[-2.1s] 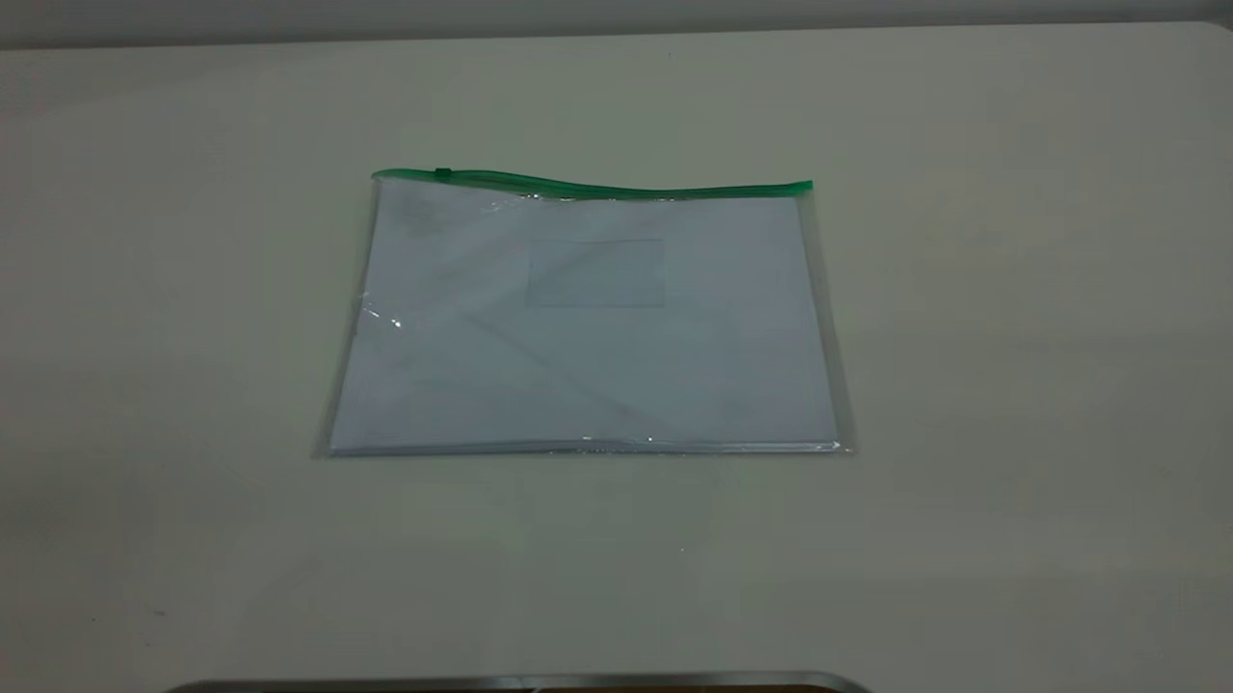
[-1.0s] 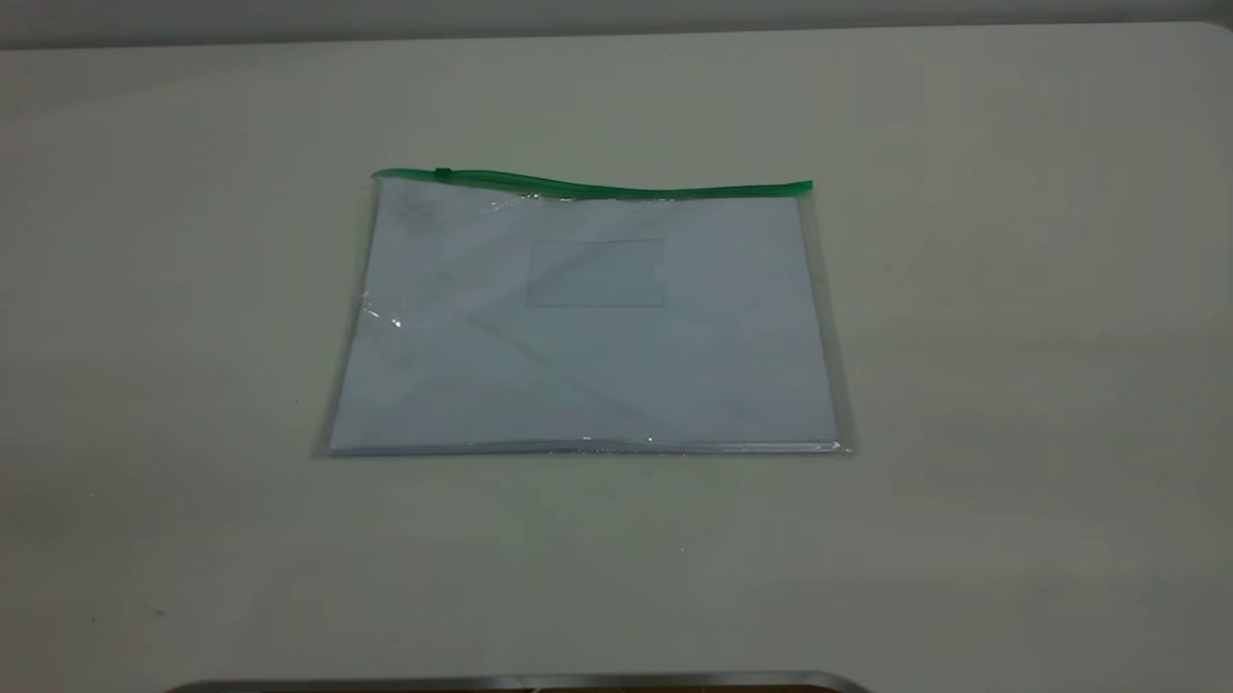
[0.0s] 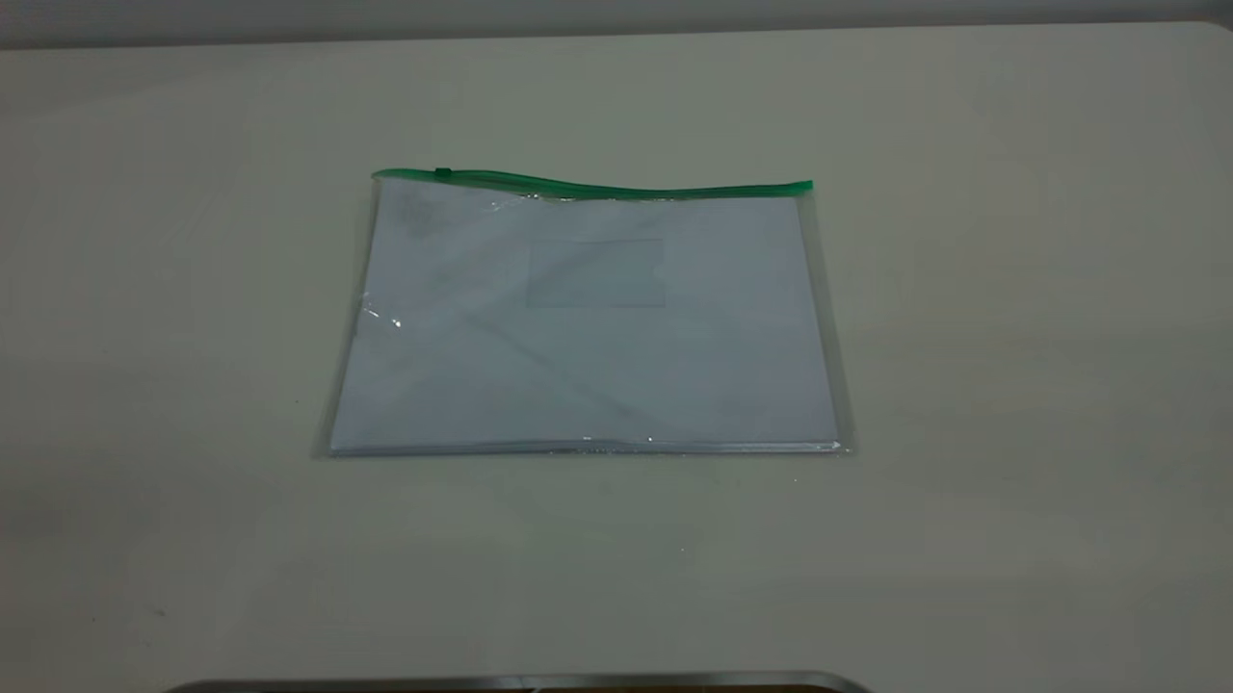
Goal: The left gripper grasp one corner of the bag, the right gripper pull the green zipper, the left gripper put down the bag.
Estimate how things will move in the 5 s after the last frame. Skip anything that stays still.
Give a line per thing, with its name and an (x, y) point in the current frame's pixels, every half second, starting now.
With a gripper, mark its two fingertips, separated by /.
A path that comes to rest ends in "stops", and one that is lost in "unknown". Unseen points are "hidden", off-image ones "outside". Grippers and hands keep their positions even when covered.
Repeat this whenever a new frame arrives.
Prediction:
clear document bag with green zipper: (588, 316) (588, 316) (588, 316) (588, 316) (588, 316) (588, 316) (585, 310) (579, 298) (574, 287) (600, 302) (640, 330)
robot's left gripper: outside outside outside (136, 67)/(212, 37) (241, 105)/(291, 76) (315, 203)/(356, 184) (383, 231)/(422, 218) (437, 221)/(452, 216) (460, 139)/(461, 140) (564, 119)/(563, 123) (642, 150)/(639, 155)
robot's right gripper: outside outside outside outside outside outside outside outside outside (1090, 49)/(1143, 17) (801, 94)/(838, 58)

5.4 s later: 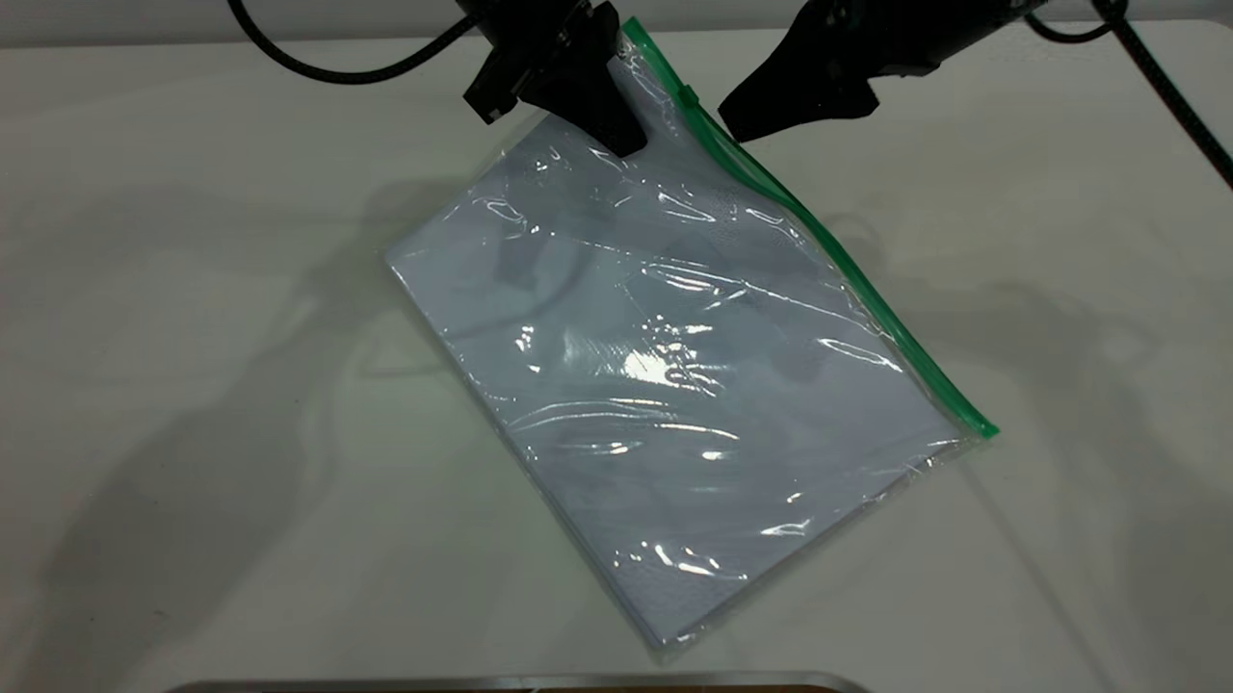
clear document bag with green zipper: (676, 354) (703, 357) (719, 358) (719, 358) (720, 359) (714, 356) (701, 346) (689, 333) (678, 320) (670, 301) (670, 272)
robot's left gripper: (649, 140)/(646, 145) (711, 136)/(708, 142) (717, 134)/(715, 140) (718, 134)/(716, 139) (719, 135)/(717, 140) (721, 134)/(719, 140) (717, 124)/(715, 129) (709, 113)/(708, 118) (702, 107)/(700, 112) (674, 98)/(673, 103) (631, 80)/(630, 84)
robot's right gripper: (730, 125)/(761, 95) (708, 104)/(744, 83) (707, 127)/(743, 109) (729, 112)/(736, 108) (748, 122)/(750, 120) (765, 145)/(768, 143) (772, 148)/(775, 146) (774, 143)/(777, 141) (782, 147)/(787, 144) (801, 201)/(807, 196) (826, 207)/(832, 203)

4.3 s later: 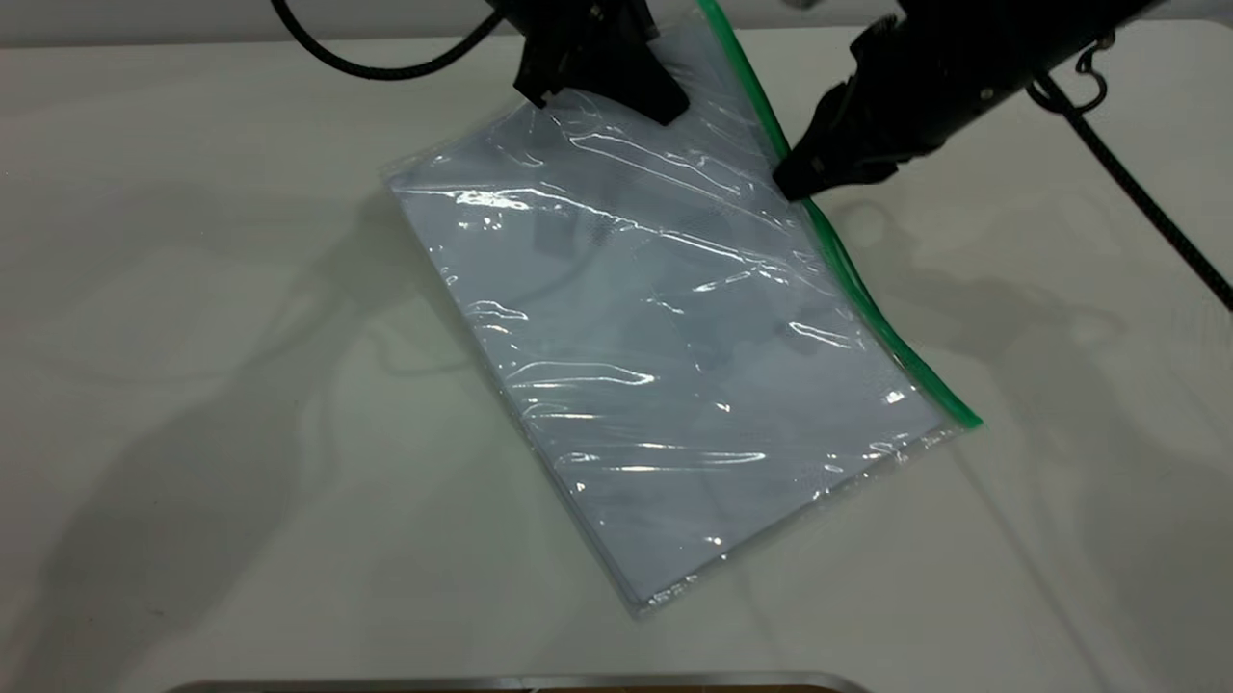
clear document bag with green zipper: (670, 312) (670, 283) (670, 253) (651, 235) (638, 227) (662, 239) (682, 254) (683, 256) (676, 253) (669, 251) (668, 270)
robot's left gripper: (684, 102)/(683, 107) (647, 85)/(645, 90) (605, 68)/(604, 72) (589, 62)/(588, 67) (560, 64)/(559, 68) (598, 67)/(596, 71) (620, 70)/(618, 75) (621, 69)/(619, 74) (620, 66)/(618, 71) (598, 58)/(597, 63) (608, 60)/(606, 67)
robot's right gripper: (795, 190)/(800, 185) (817, 209)/(822, 204) (863, 206)/(869, 202) (940, 212)/(947, 209) (972, 219)/(980, 216) (943, 218)/(974, 201) (920, 242)/(947, 227) (921, 258)/(940, 248) (934, 264)/(936, 262) (957, 291)/(960, 290) (960, 299)/(970, 292)

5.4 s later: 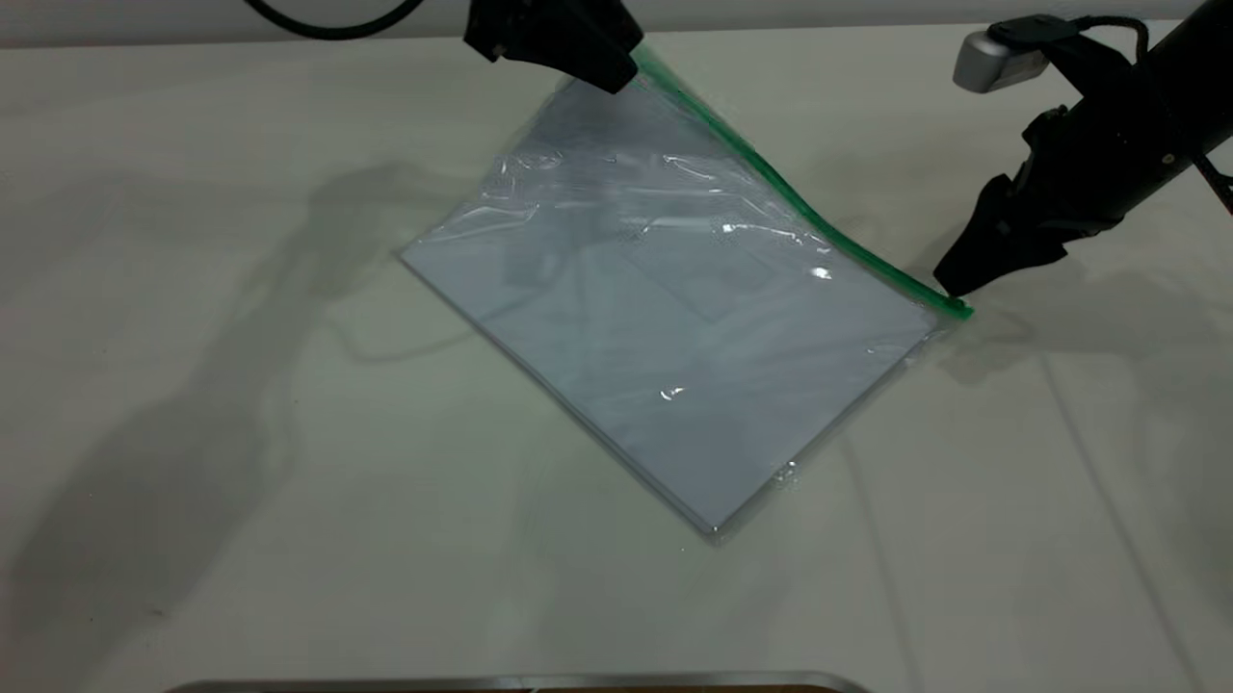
robot's left gripper: (641, 48)/(633, 83) outside outside outside outside outside outside outside outside outside outside
robot's right gripper: (944, 287)/(976, 267) (968, 94)/(1009, 69) outside outside outside outside outside outside stops

